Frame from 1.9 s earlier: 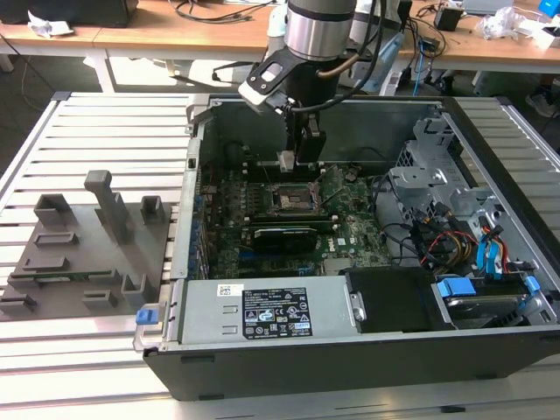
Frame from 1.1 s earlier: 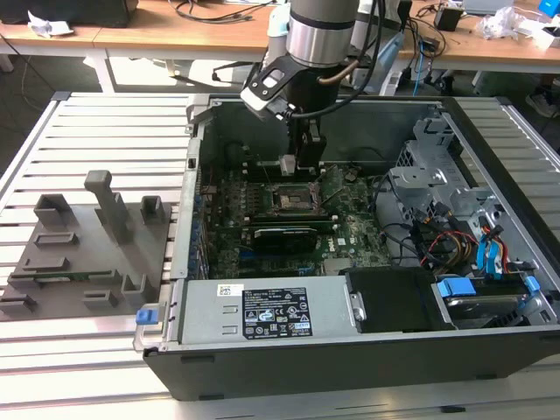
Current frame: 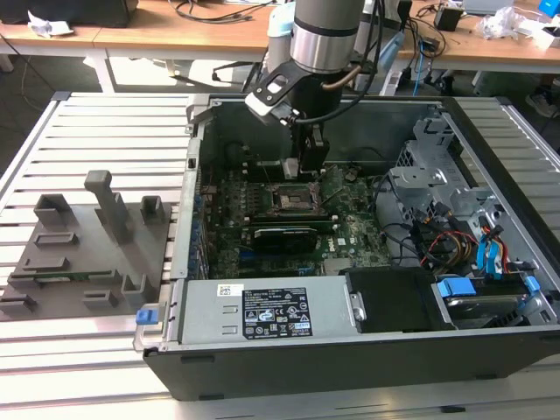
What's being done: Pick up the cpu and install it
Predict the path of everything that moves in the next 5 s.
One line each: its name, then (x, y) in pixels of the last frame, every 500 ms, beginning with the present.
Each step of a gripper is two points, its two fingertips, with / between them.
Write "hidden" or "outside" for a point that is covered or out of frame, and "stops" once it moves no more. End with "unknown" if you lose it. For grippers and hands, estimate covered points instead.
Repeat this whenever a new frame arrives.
silver square CPU: (297, 168) (297, 170) (297, 172) (297, 173) (297, 173) (297, 174) (296, 175) (296, 176) stops
gripper: (302, 181)/(297, 162) (302, 183)/(297, 164) (301, 184)/(296, 165) (301, 185)/(296, 166) (301, 186)/(296, 168) (301, 187)/(296, 169) (301, 188)/(296, 170) (301, 190)/(296, 171) stops

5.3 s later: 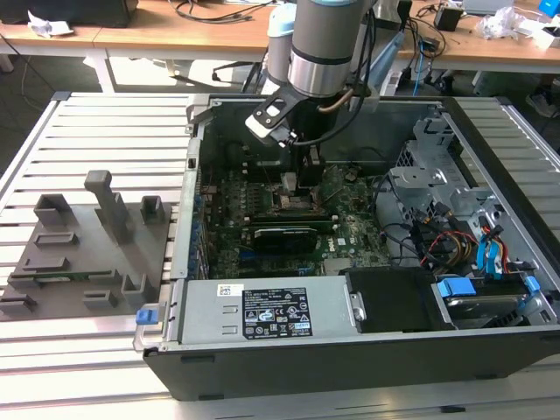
silver square CPU: (296, 181) (295, 182) (295, 184) (295, 187) (295, 189) (295, 192) (295, 194) stops
gripper: (300, 194)/(295, 176) (300, 196)/(295, 177) (299, 197)/(295, 179) (299, 200)/(294, 182) (299, 202)/(295, 184) (298, 205)/(295, 187) stops

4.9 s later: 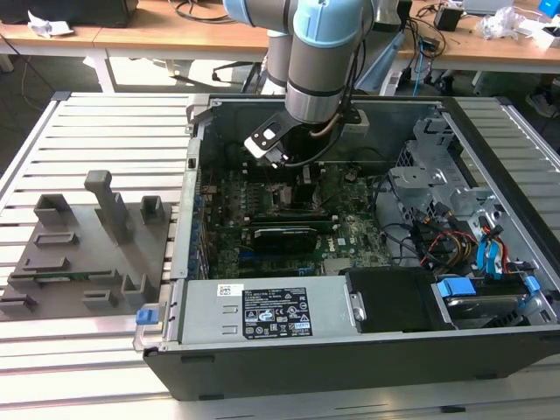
gripper: (295, 208)/(292, 190) (295, 209)/(293, 191) (295, 209)/(293, 191) (296, 210)/(293, 189) (297, 204)/(293, 184) (296, 199)/(294, 186) (291, 194)/(291, 192) (289, 194)/(289, 194) (289, 196)/(289, 196) (293, 198)/(293, 198) (295, 193)/(295, 193)

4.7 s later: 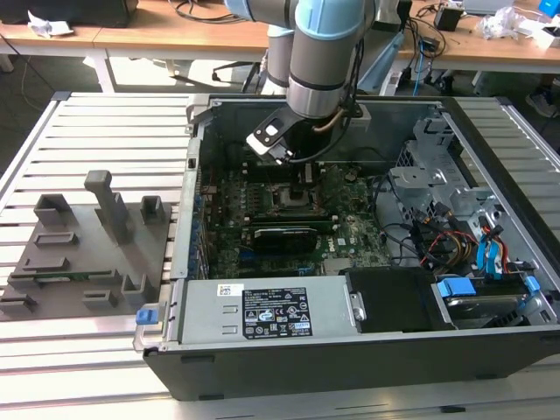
gripper: (294, 197)/(294, 197) (296, 190)/(296, 190) (297, 180)/(297, 180) (299, 168)/(299, 167) (300, 156)/(300, 156) (301, 151)/(301, 150) (301, 151)/(301, 150) (305, 151)/(305, 150) (323, 151)/(322, 150) (339, 152)/(339, 152) (353, 160)/(353, 160)

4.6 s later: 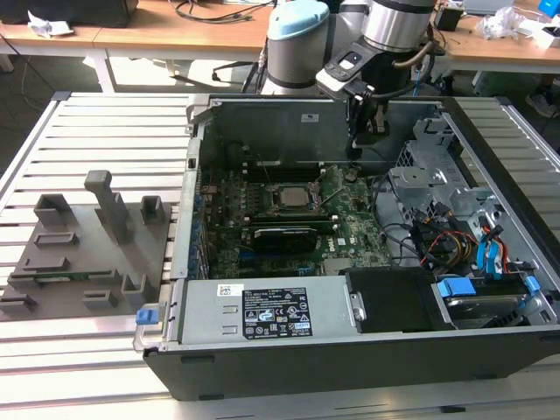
metal CPU socket retention plate: (327, 186) (327, 186) (327, 186) (327, 186) (327, 185) (324, 184) (322, 184) (320, 183) (317, 182) (307, 188) (295, 195)
gripper: (343, 154)/(343, 153) (354, 161)/(354, 161) (354, 168)/(354, 168) (351, 176)/(351, 175) (343, 178)/(343, 178) (337, 179)/(337, 178) (332, 179)/(332, 178) (329, 179)/(329, 179) (327, 179)/(327, 179) (324, 179)/(324, 179) (322, 180)/(322, 179)

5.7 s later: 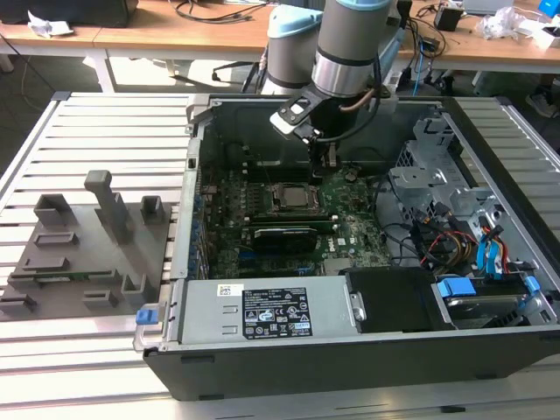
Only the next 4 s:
gripper: (313, 184)/(313, 184) (283, 195)/(283, 195) (281, 196)/(281, 196) (281, 197)/(281, 197) (291, 197)/(291, 197) (302, 196)/(302, 196) (304, 192)/(304, 192) (305, 186)/(305, 186) (306, 179)/(306, 179)

